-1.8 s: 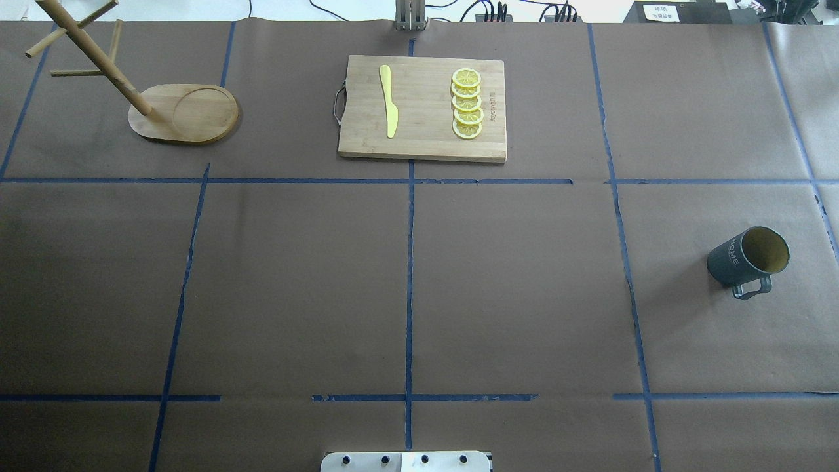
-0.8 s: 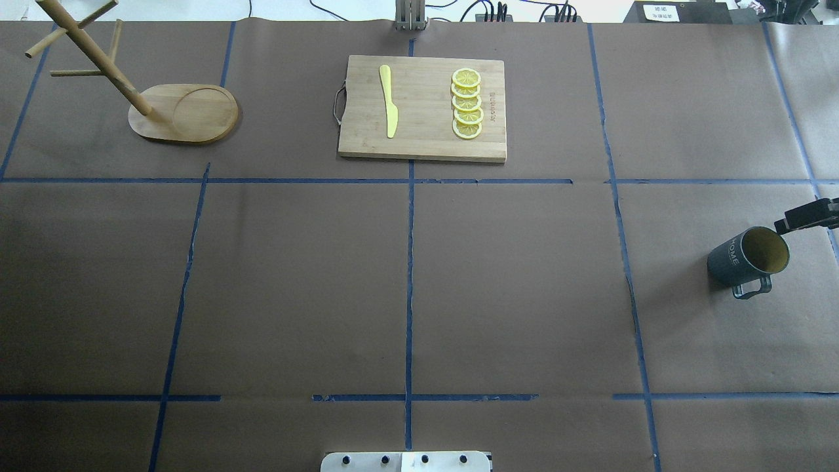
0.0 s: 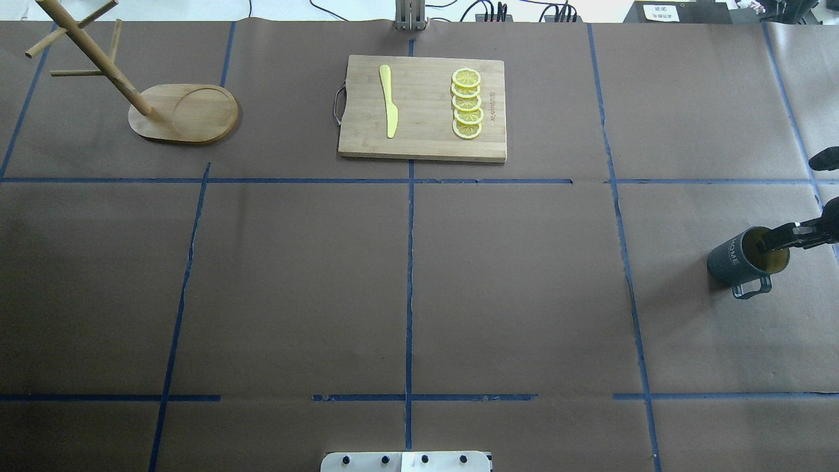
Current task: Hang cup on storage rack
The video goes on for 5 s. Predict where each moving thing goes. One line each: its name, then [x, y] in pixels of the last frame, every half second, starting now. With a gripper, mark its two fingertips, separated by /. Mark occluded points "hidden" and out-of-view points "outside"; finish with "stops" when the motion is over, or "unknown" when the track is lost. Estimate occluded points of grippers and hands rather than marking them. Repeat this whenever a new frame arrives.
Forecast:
dark teal mug: [747, 260] [747, 260] [718, 242] [684, 223] [594, 234] [499, 247] [415, 260] [404, 266] stops
robot's right gripper: [764, 250]/[806, 245] [773, 252]/[788, 250] [777, 248]/[779, 248] [719, 221]/[722, 222] [563, 220]/[566, 221] [463, 260]/[465, 261] [425, 281]/[427, 283] [421, 282]/[423, 284] [416, 251]/[443, 278] [496, 189]/[551, 216] [638, 168]/[702, 176]

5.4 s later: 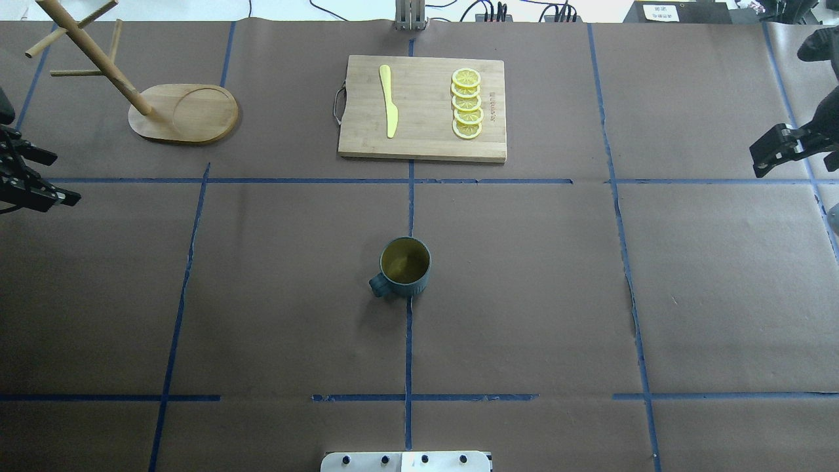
robot's left gripper: [54, 164]/[75, 201] [177, 176]/[199, 213] [267, 231]/[286, 271] [323, 277]/[344, 321] [341, 289]/[363, 334] [350, 286]/[372, 329] [363, 281]/[386, 323] [366, 281]/[389, 323] [363, 269]/[388, 310] [371, 271]/[397, 312] [378, 271]/[397, 305]
robot's right gripper: [760, 169]/[827, 163] [826, 173]/outside outside outside outside stops

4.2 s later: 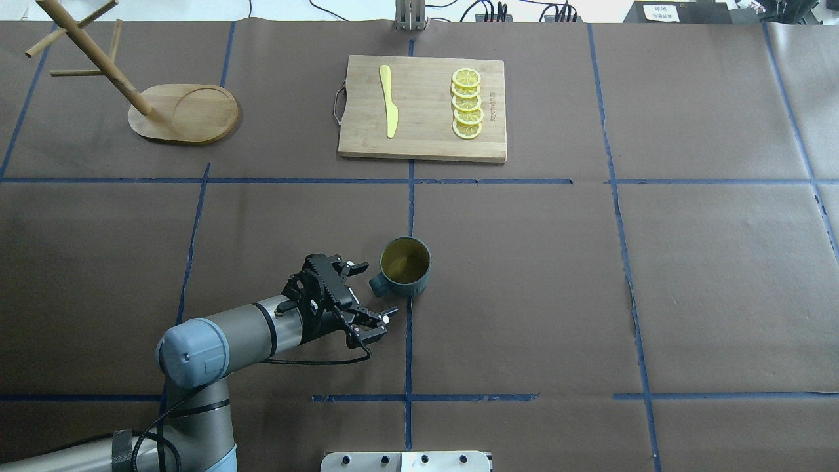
dark teal mug: [404, 266] [404, 266] [409, 267] [418, 263] [419, 250] [409, 222] [364, 143] [296, 79] [220, 38] [148, 0] [142, 1]
robot's left gripper: [367, 269]/[393, 310] [373, 271]/[398, 311] [384, 275]/[396, 296] [391, 278]/[396, 288] [402, 277]/[409, 285] [384, 230]/[391, 230] [346, 155]/[350, 149] [292, 83]/[292, 71] [215, 19]/[209, 5] outside outside

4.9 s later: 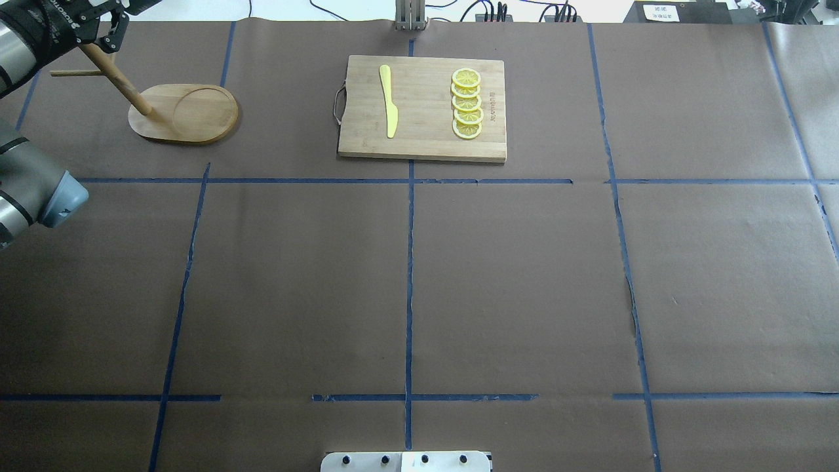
dark teal mug: [142, 0] [142, 2] [136, 6] [131, 9] [122, 17] [118, 20] [116, 23] stops
robot's left gripper: outside [130, 1]/outside [128, 3]/outside [116, 11]/outside [109, 20]/[99, 8] [106, 26]/[96, 14] [100, 33]/[90, 21] [104, 42]/[88, 23] [114, 66]/[70, 13] [113, 67]/[69, 13] [79, 86]/[30, 26]

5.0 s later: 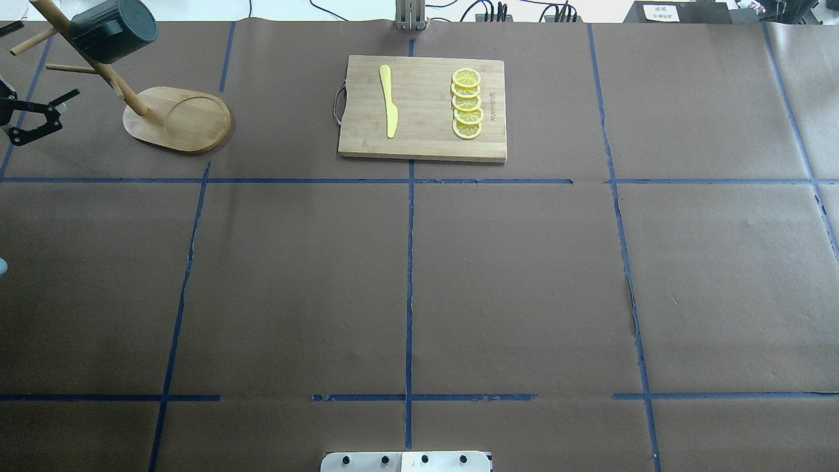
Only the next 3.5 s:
robot's left gripper: [79, 89]/[30, 29] [80, 135]/[65, 82] [27, 131]/[44, 105] outside/[9, 119] outside outside outside outside

